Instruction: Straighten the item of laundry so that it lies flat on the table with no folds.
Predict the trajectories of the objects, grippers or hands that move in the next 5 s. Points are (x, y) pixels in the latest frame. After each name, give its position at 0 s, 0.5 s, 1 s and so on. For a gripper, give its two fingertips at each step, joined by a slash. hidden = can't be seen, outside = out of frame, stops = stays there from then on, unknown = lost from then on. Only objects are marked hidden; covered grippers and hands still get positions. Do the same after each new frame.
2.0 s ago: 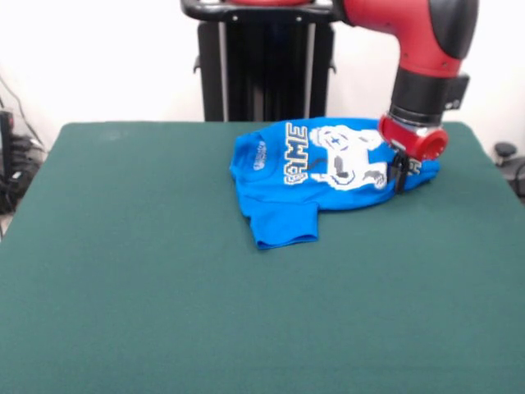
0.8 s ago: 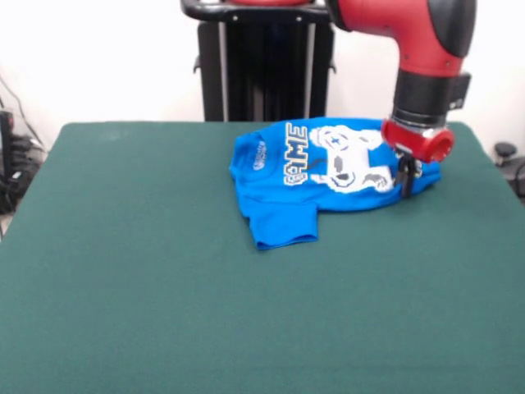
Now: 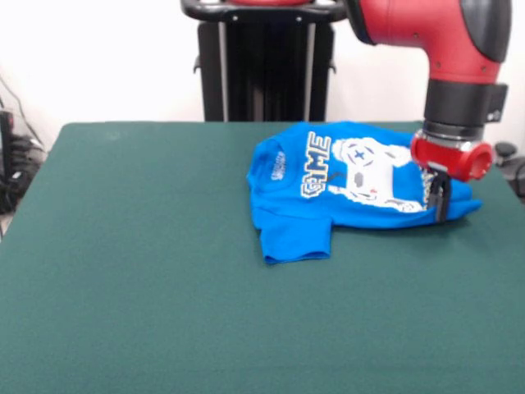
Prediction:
blue printed T-shirt: (350, 185) (364, 195) (377, 208) (385, 221) (390, 230) (395, 239) (402, 254) stops
gripper: (438, 220)/(438, 220) (454, 233)/(454, 233) (473, 245)/(473, 245) (484, 252)/(484, 252) (493, 256)/(493, 256) (497, 262)/(489, 260) (523, 260)/(487, 252) (511, 220)/(475, 216) (439, 197)/(410, 193) (398, 203)/(374, 195) (376, 216)/(354, 206)

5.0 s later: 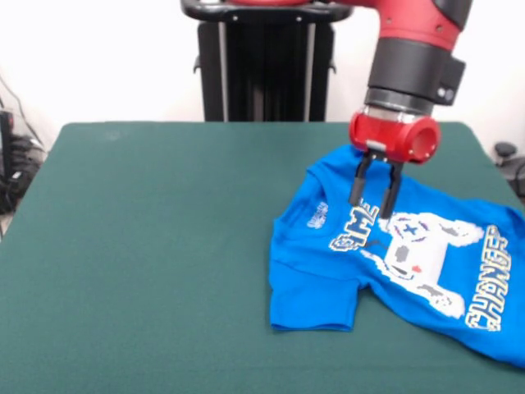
gripper: (379, 214)/(357, 205) (352, 225)/(333, 213) (320, 235)/(304, 221) (308, 237)/(294, 223) (301, 230)/(300, 230) (300, 225)/(300, 225) (298, 216)/(295, 214) (308, 225)/(292, 213) (308, 225)/(292, 213) (298, 219)/(298, 219) (298, 218)/(298, 218)

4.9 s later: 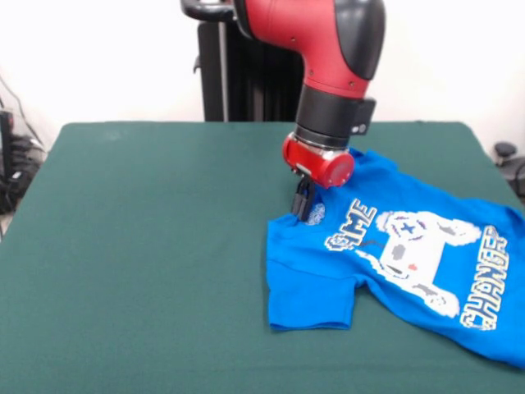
blue printed T-shirt: (399, 254) (395, 252) (377, 245) (361, 241) (359, 240) (350, 236) (344, 234) (344, 234) (332, 230) (313, 223) (310, 222)
gripper: (298, 218)/(298, 218) (295, 216)/(295, 216) (275, 208)/(275, 208) (260, 206)/(260, 206) (259, 206)/(259, 206) (248, 203)/(248, 203) (245, 201)/(245, 201) (245, 201)/(245, 201) (238, 198)/(238, 198) (217, 192)/(217, 192) (220, 193)/(210, 186)

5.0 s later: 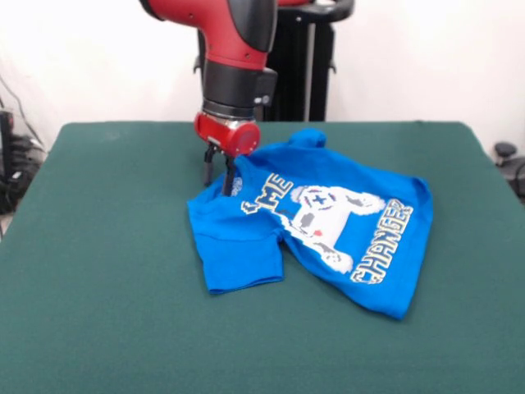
gripper: (220, 193)/(210, 186) (226, 189)/(212, 180) (238, 161)/(224, 153) (262, 152)/(247, 144) (295, 149)/(279, 141) (308, 146)/(292, 139) (304, 145)/(288, 138) (300, 140)/(283, 133) (307, 138)/(290, 131) (316, 141)/(299, 133) (321, 139)/(304, 132)

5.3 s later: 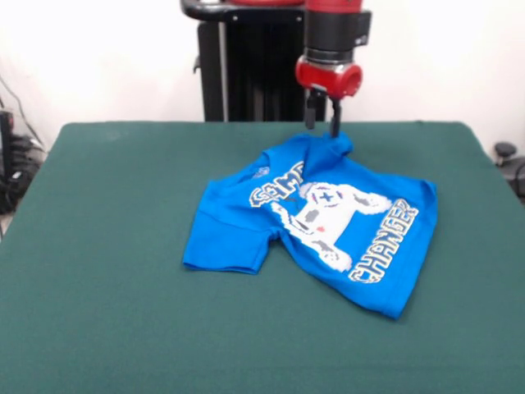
blue printed T-shirt: (315, 219) (315, 219) (315, 219) (315, 219) (314, 219) (314, 218) (313, 218) (313, 218) (313, 217) (314, 214) (318, 204)
gripper: (330, 137)/(312, 130) (339, 140)/(322, 133) (344, 144)/(326, 137) (346, 144)/(329, 137) (338, 145)/(324, 139) (327, 141)/(327, 141) (319, 143)/(319, 143) (314, 142)/(314, 142) (317, 135)/(317, 135) (324, 129)/(324, 129) (346, 127)/(346, 127)

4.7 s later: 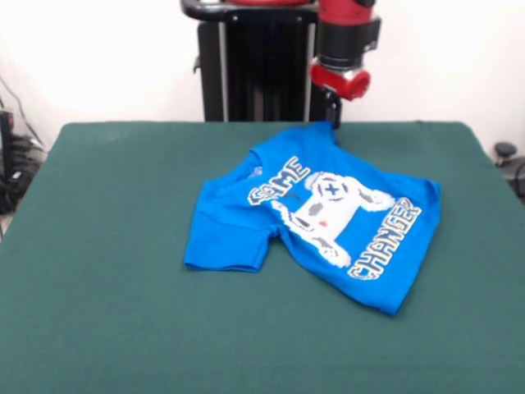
blue printed T-shirt: (314, 213) (321, 198) (322, 195) stops
gripper: (332, 128)/(332, 128) (353, 125)/(353, 125) (362, 125)/(357, 123) (368, 127)/(352, 120) (364, 122)/(348, 115) (359, 116)/(342, 110) (349, 124)/(333, 117) (346, 128)/(330, 121) (329, 137)/(314, 130) (304, 147)/(291, 139) (290, 159)/(278, 150)

